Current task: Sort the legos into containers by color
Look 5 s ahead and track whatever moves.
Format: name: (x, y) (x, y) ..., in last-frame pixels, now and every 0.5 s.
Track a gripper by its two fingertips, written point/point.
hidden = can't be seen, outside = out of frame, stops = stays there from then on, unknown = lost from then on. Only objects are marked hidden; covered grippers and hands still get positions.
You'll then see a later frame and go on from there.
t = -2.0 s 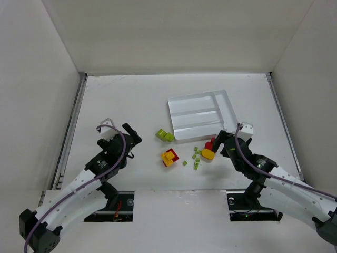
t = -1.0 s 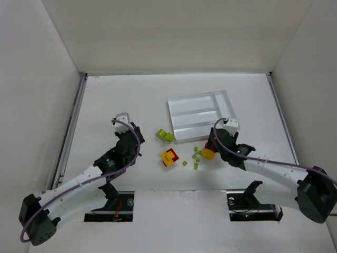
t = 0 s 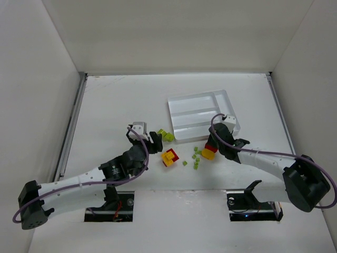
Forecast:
red rectangular brick: hidden (213, 139) (197, 122) (189, 124) (188, 122) (186, 122) (184, 123) (190, 119) (211, 112) (206, 108) (186, 107)
red flower-shaped brick: (211, 147) (212, 143) (197, 127) (191, 128) (189, 126) (188, 126) (186, 128) (181, 133) (178, 136) (174, 138) (170, 137)
yellow rounded brick: (208, 154) (210, 151) (196, 137) (191, 139) (189, 137) (188, 137) (185, 138) (180, 143) (176, 146) (173, 147) (170, 146)
robot's left gripper: (147, 133)/(160, 134) (153, 134)/(168, 136) (168, 133)/(186, 138) (173, 127)/(187, 128) (177, 132)/(189, 131) (180, 130)/(191, 130) (181, 129)/(186, 128) (178, 133)/(184, 133) (172, 134)/(178, 134) (167, 139)/(173, 139) (165, 138)/(170, 138)
robot's right gripper: (210, 139)/(218, 141) (212, 134)/(218, 136) (197, 117)/(202, 119) (190, 118)/(196, 120) (189, 117)/(194, 119) (187, 117)/(192, 119) (186, 119)/(191, 121) (191, 116)/(195, 118) (215, 107)/(219, 110) (207, 97)/(211, 100) (187, 97)/(196, 104)

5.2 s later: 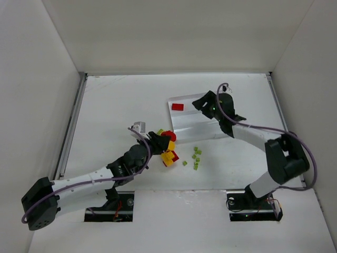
red flower-shaped brick: (168, 137) (164, 119) (162, 119) (164, 121) (165, 121) (165, 121) (168, 122) (167, 120) (163, 117) (164, 117) (166, 123)
yellow rounded brick: (168, 145) (166, 128) (163, 129) (165, 131) (165, 131) (166, 131) (168, 133) (167, 131) (165, 127) (165, 127) (168, 133)
robot's left gripper: (164, 136)/(169, 135) (159, 120)/(162, 118) (157, 121)/(159, 119) (161, 123)/(162, 121) (160, 123)/(161, 120) (161, 122)/(162, 120) (166, 124)/(168, 122) (153, 116)/(155, 115) (159, 120)/(160, 118) (161, 121)/(162, 118) (162, 123)/(165, 120)
robot's right gripper: (193, 103)/(200, 108) (172, 128)/(179, 129) (173, 130)/(176, 127) (166, 130)/(169, 129) (164, 129)/(165, 129) (165, 131)/(166, 132) (174, 132)/(175, 132) (176, 134)/(178, 134) (167, 132)/(168, 131) (165, 127)/(165, 128) (167, 133)/(167, 133)

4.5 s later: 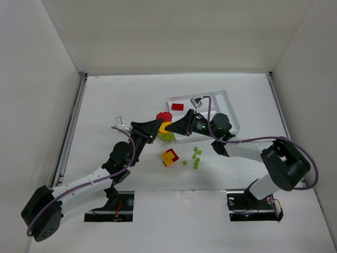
red flower-shaped brick: (164, 117) (166, 123) (163, 123) (158, 120) (160, 126) (165, 134) (169, 130) (180, 118) (190, 107) (195, 101) (191, 103)
yellow rounded brick: (165, 127) (168, 133) (171, 132) (176, 126) (183, 116) (188, 115) (184, 120) stops
robot's left gripper: (161, 121)/(162, 118) (162, 123)/(165, 120) (164, 123)/(166, 121) (149, 115)/(151, 112) (158, 125)/(161, 124) (160, 131)/(165, 130) (162, 129)/(167, 128) (177, 105)/(183, 104) (190, 102)/(195, 101) (190, 99)/(197, 97) (184, 100)/(194, 98)
robot's right gripper: (165, 127)/(165, 128) (167, 133)/(167, 133) (169, 135)/(169, 136) (173, 137)/(173, 138) (183, 108)/(186, 110) (186, 116)/(191, 118) (187, 115)/(198, 119) (209, 120)/(210, 121) (209, 123)/(212, 124) (208, 123)/(211, 125) (206, 124)/(210, 125)

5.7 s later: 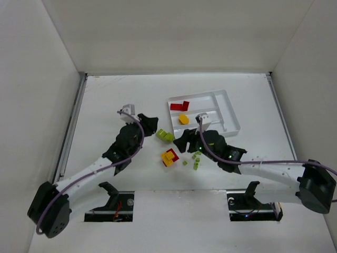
small yellow square brick: (170, 155) (170, 155) hidden hidden hidden (174, 135) stops
yellow brick stack with red base: (167, 159) (167, 159) (166, 159) (167, 155) (168, 148) (170, 141) (170, 138) stops
dark red wide brick: (173, 155) (173, 155) hidden hidden hidden (175, 137) stops
robot's left gripper: (151, 119)/(157, 118) (145, 143)/(152, 142) (145, 144)/(152, 142) (143, 145)/(154, 141) (149, 139)/(161, 135) (158, 140)/(170, 137) (160, 139)/(171, 135) (159, 140)/(170, 133) (159, 140)/(169, 133) (160, 139)/(169, 132) (162, 139)/(170, 132)
robot's right gripper: (174, 141)/(184, 137) (169, 157)/(178, 152) (166, 158)/(173, 154) (169, 153)/(174, 150) (177, 133)/(182, 133) (173, 136)/(178, 136) stops

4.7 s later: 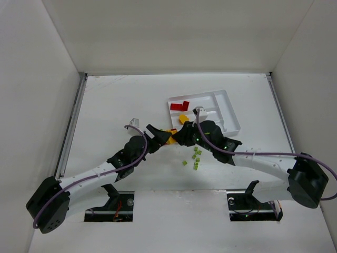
small yellow square brick: (174, 134) (175, 132) (178, 128) (190, 116) hidden hidden hidden (198, 114) stops
yellow brick stack with red base: (170, 137) (170, 135) (171, 137) (168, 138) (168, 138) (168, 138) (165, 137) (162, 135) (163, 135) (162, 135) (164, 138)
dark red wide brick: (176, 135) (176, 134) (177, 135) (175, 136) (175, 136) (175, 136) (172, 135) (169, 132) (169, 133) (170, 131) (172, 136)
robot's left gripper: (160, 140)/(170, 133) (164, 138)/(170, 132) (164, 139)/(170, 134) (162, 140)/(168, 135) (161, 140)/(167, 135) (162, 140)/(168, 135) (155, 134)/(159, 130) (156, 136)/(159, 132) (158, 136)/(161, 133) (157, 136)/(161, 133) (158, 139)/(163, 136)
robot's right gripper: (173, 135)/(178, 134) (174, 134)/(178, 134) (177, 129)/(181, 129) (189, 118)/(193, 118) (195, 114)/(200, 115) (195, 112)/(205, 114) (183, 127)/(191, 127) (170, 137)/(175, 138) (170, 138)/(173, 139) (171, 138)/(173, 139) (174, 135)/(177, 136)

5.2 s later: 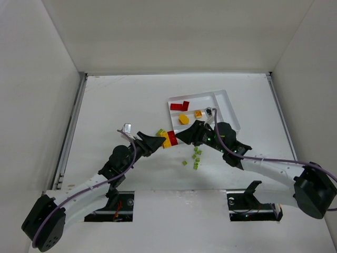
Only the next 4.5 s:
yellow brick stack with red base: (165, 140) (166, 147) (168, 159) (171, 166) (171, 167) (171, 167) (171, 166) (171, 168) (172, 165) (174, 157)
dark red wide brick: (173, 138) (174, 146) (176, 160) (179, 167) (179, 168) (179, 168) (179, 168) (182, 156) (188, 127) hidden
robot's left gripper: (159, 140)/(164, 137) (165, 150)/(170, 145) (166, 161)/(170, 157) (167, 166)/(172, 162) (168, 167)/(172, 163) (167, 167)/(172, 163) (167, 166)/(172, 163) (167, 166)/(172, 163) (167, 164)/(171, 161) (168, 156)/(173, 153)
robot's right gripper: (175, 135)/(180, 135) (176, 154)/(187, 144) (175, 173)/(184, 156) (176, 174)/(183, 157) (175, 175)/(181, 159) (174, 175)/(181, 160) (174, 174)/(179, 162) (178, 164)/(184, 152) (185, 124)/(196, 119) (196, 97)/(207, 97)

